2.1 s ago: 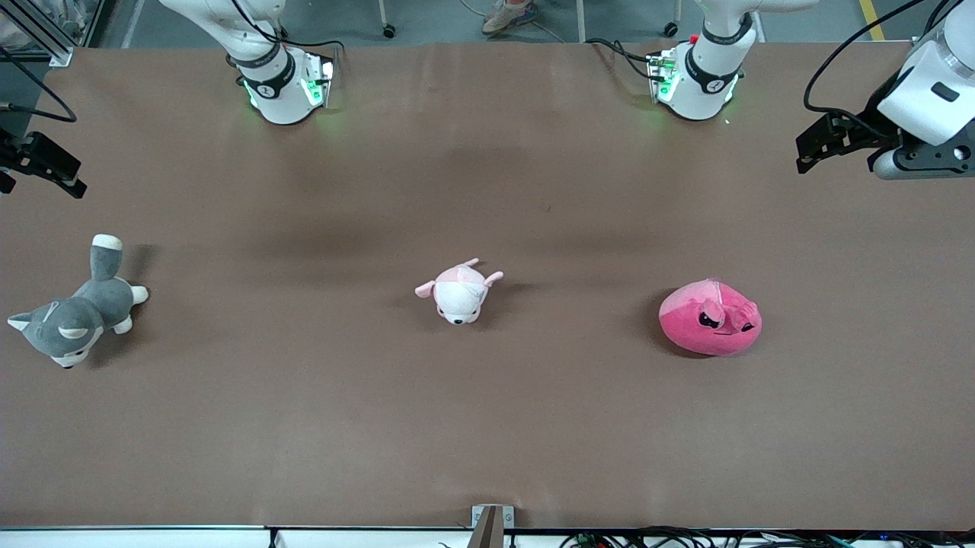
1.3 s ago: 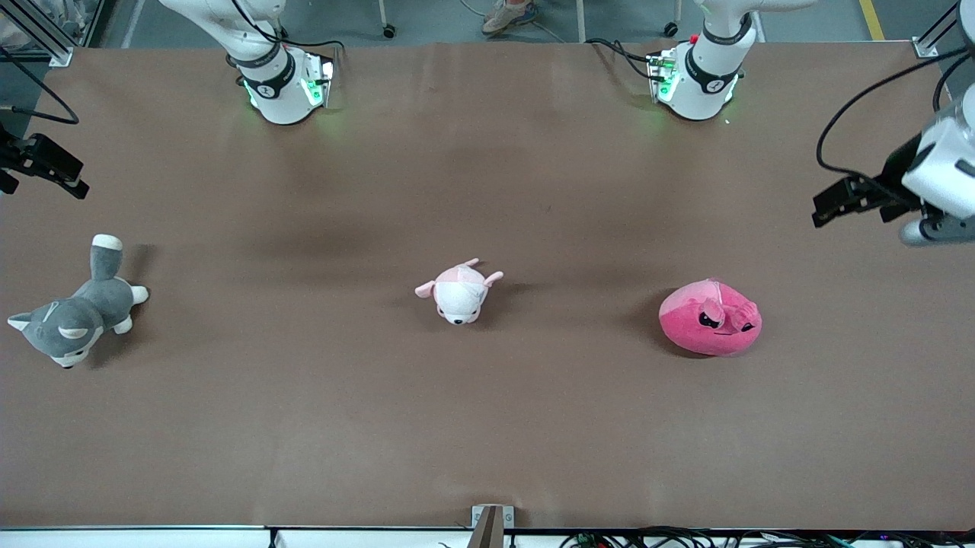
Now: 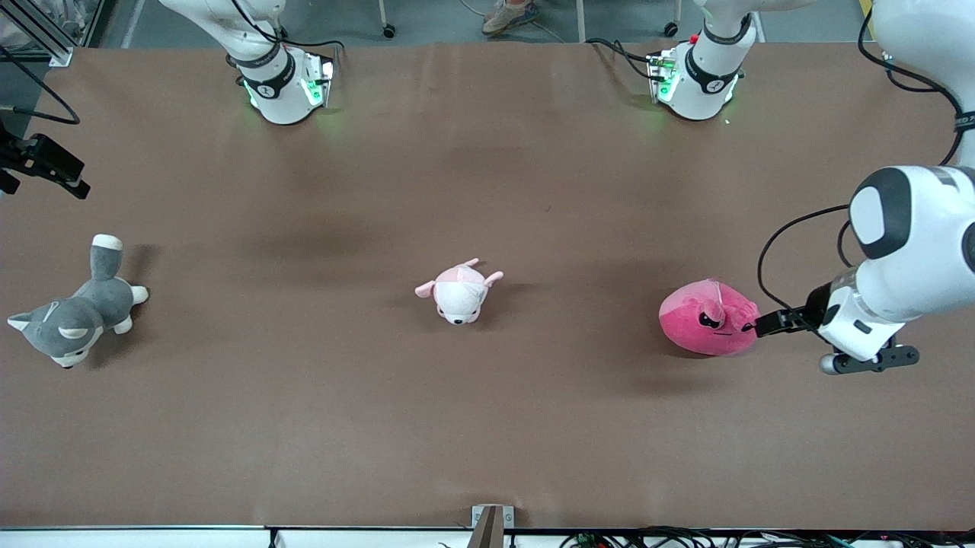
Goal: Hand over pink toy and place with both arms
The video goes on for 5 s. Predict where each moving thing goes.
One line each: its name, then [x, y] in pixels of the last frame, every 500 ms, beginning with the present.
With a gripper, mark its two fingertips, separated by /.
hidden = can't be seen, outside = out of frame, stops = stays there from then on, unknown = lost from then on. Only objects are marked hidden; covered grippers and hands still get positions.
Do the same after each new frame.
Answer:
round bright pink plush toy: [710, 318] [710, 318] [709, 318] [664, 310] [615, 302] [539, 279] [457, 253] [408, 245] [401, 241] [397, 239] [394, 237]
robot's left gripper: [760, 332]/[805, 326] [735, 330]/[770, 324] [738, 325]/[755, 321] [736, 322]/[739, 321] [674, 312]/[679, 312] [558, 259]/[563, 259] [453, 225]/[458, 224] [415, 215]/[419, 214] [398, 212]/[403, 211] [391, 209]/[395, 208] [390, 208]/[394, 207]
robot's right gripper: [20, 186]/[85, 192] [24, 184]/[89, 189] [33, 179]/[96, 184] [39, 175]/[102, 180] [106, 177]/[146, 175] [196, 169]/[229, 156] [256, 182]/[287, 165] [292, 198]/[322, 180] [315, 206]/[345, 187] [320, 216]/[350, 198] [327, 222]/[357, 205]

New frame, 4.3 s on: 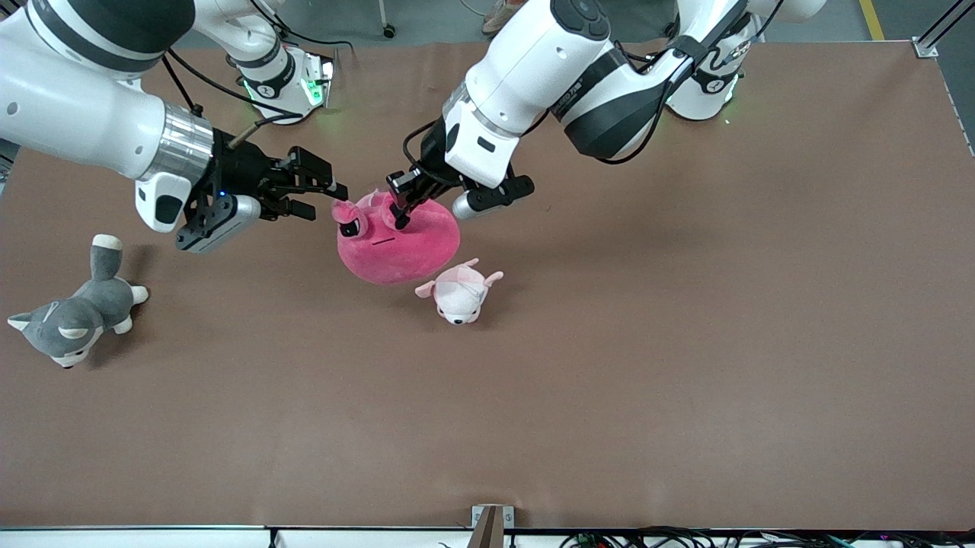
round bright pink plush toy: [398, 239] [395, 238] [393, 237] [394, 236] [399, 235] [378, 238] [359, 244] [328, 265] [290, 289] [268, 301] [266, 299]
robot's left gripper: [395, 213]/[398, 212] [390, 208]/[394, 207] [391, 210]/[395, 209] [391, 210]/[395, 209] [391, 211]/[395, 210] [388, 215]/[403, 211] [423, 243]/[469, 227] [558, 285]/[603, 260] [683, 318]/[738, 297] [771, 297]/[837, 286] [816, 234]/[882, 228]
robot's right gripper: [317, 212]/[347, 194] [326, 220]/[356, 203] [333, 221]/[362, 204] [335, 224]/[362, 210] [348, 219]/[355, 216] [352, 216]/[357, 213] [350, 212]/[355, 210] [293, 241]/[298, 240] [245, 276]/[249, 275] [225, 288]/[229, 286] [225, 289]/[228, 287]

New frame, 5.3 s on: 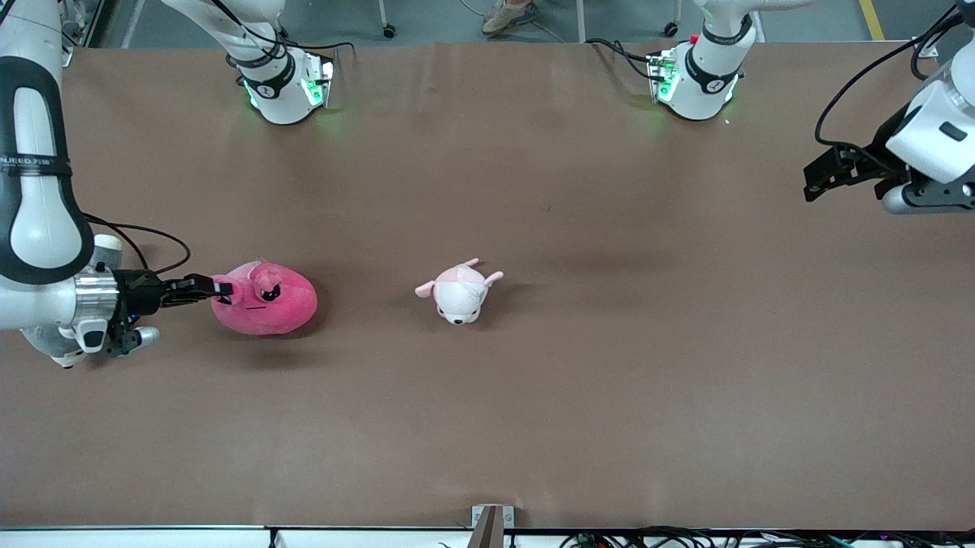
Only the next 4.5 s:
robot's left gripper: [809, 197]/[873, 195] [802, 187]/[866, 186] [819, 183]/[886, 185] [824, 180]/[890, 183] [814, 179]/[880, 183] stops
robot's right gripper: [228, 288]/[230, 287] [235, 288]/[237, 287] [234, 289]/[237, 287] [196, 306]/[214, 298] [105, 295]/[142, 285] [36, 261]/[96, 250] outside/[63, 224] [8, 226]/[78, 228] outside/[65, 223] [1, 213]/[70, 216]

